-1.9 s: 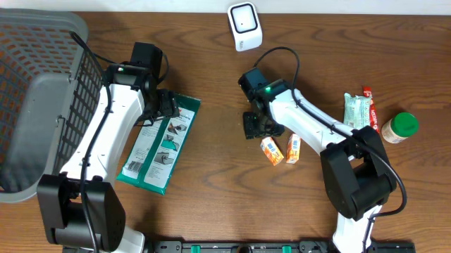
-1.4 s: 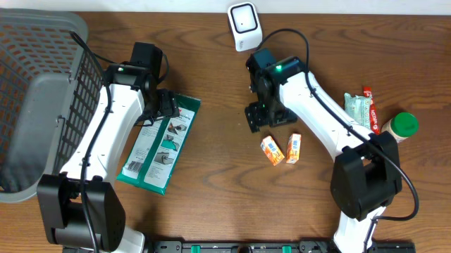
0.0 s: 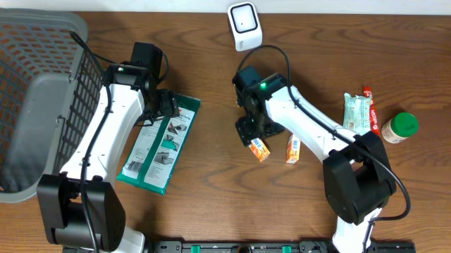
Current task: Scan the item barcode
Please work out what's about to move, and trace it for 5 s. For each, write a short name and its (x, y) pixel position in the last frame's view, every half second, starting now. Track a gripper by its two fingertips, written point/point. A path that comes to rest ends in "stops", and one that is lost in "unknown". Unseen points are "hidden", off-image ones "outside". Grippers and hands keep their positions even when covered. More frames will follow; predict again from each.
small orange tissue pack: (258, 148) (254, 144) (250, 141) (250, 139) (243, 131) (233, 134) (214, 139) stops
robot's right gripper: (246, 143)/(267, 135) (246, 145)/(254, 141) (239, 133)/(262, 125) (244, 136)/(250, 134) (241, 128)/(247, 126) (217, 140)/(235, 134) (200, 130)/(217, 124) (215, 118)/(229, 116) (220, 130)/(230, 128) (215, 134)/(224, 132) (212, 142)/(220, 140)

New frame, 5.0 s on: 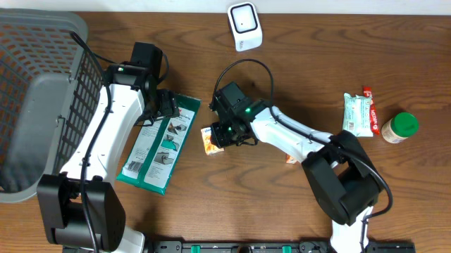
small orange tissue pack: (212, 141) (210, 140) (209, 140) (209, 139) (221, 108) (242, 55) (262, 3) (247, 10) (248, 14) (248, 19) (248, 25)
robot's right gripper: (212, 142)/(220, 140) (206, 139)/(216, 137) (210, 137)/(227, 135) (214, 139)/(215, 138) (234, 119)/(234, 119) (285, 71)/(285, 71) (270, 16)/(270, 16) (239, 3)/(239, 3) (254, 22)/(254, 22) (250, 22)/(250, 22) (255, 22)/(255, 22)

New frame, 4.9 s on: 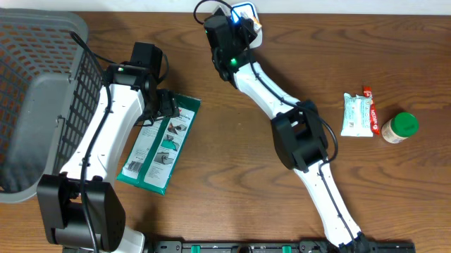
small orange tissue pack: (248, 25) hidden (316, 94) (355, 103) (372, 103) stops
robot's right gripper: (252, 22)/(252, 22) (290, 42)/(290, 42) (321, 95)/(321, 95) (366, 104)/(366, 104) (369, 103)/(389, 109) (366, 79)/(396, 91) (319, 85)/(347, 94) (279, 141)/(303, 143) (282, 140)/(283, 141) (245, 127)/(272, 126) (230, 129)/(258, 124)

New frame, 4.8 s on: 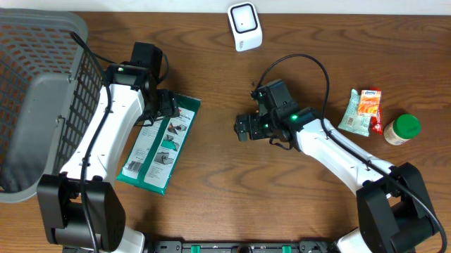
small orange tissue pack: hidden hidden (264, 124) (264, 124) (264, 124) (263, 124) (279, 109) (315, 83) hidden (259, 17) (255, 15)
robot's right gripper: (235, 128)/(265, 124) (228, 131)/(253, 126) (220, 143)/(241, 136) (253, 115)/(270, 114) (267, 118)/(277, 120) (267, 121)/(267, 121) (286, 102)/(286, 102) (322, 81)/(322, 81) (314, 39)/(314, 39) (259, 14)/(259, 14) (258, 14)/(258, 14)

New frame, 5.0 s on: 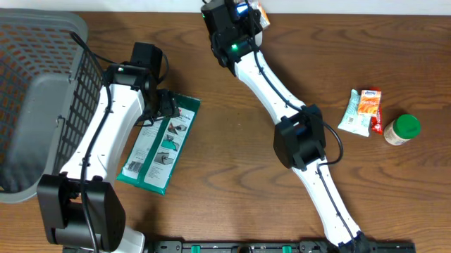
small orange tissue pack: (255, 15) (251, 18) (266, 28) (310, 50) (354, 72) (384, 89) (393, 98) (402, 108) stops
robot's right gripper: (258, 14)/(258, 14) (250, 15)/(250, 15) (255, 25)/(255, 25) (314, 32)/(314, 32) (370, 62)/(370, 62) (391, 94)/(391, 94) (376, 98)/(406, 106) (343, 80)/(370, 89) (254, 82)/(278, 86) (228, 115)/(253, 118) (237, 124)/(262, 123)

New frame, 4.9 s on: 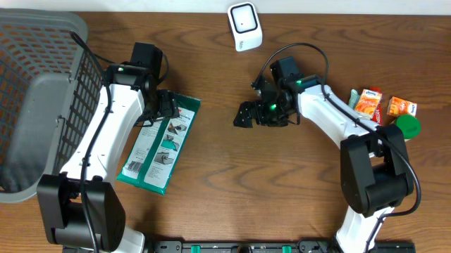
flat green and white 3M packet: (159, 142) (159, 142) (159, 142) (170, 144) (181, 146) (192, 148) (199, 150) (204, 149) (206, 147) (207, 146) (210, 146)
robot's left gripper: (139, 119)/(169, 113) (141, 120)/(143, 120) (135, 131)/(137, 131) (155, 145)/(156, 145) (176, 140)/(177, 140) (159, 144)/(162, 144) (171, 150)/(174, 150) (182, 155)/(185, 154) (185, 156)/(189, 156) stops
robot's right gripper: (236, 123)/(261, 123) (238, 125)/(263, 123) (238, 125)/(263, 124) (238, 125)/(263, 124) (236, 126)/(260, 126) (235, 128)/(259, 129) (221, 147)/(242, 151) (197, 163)/(215, 166) (203, 158)/(210, 158) (200, 158)/(207, 157) (204, 160)/(204, 160)

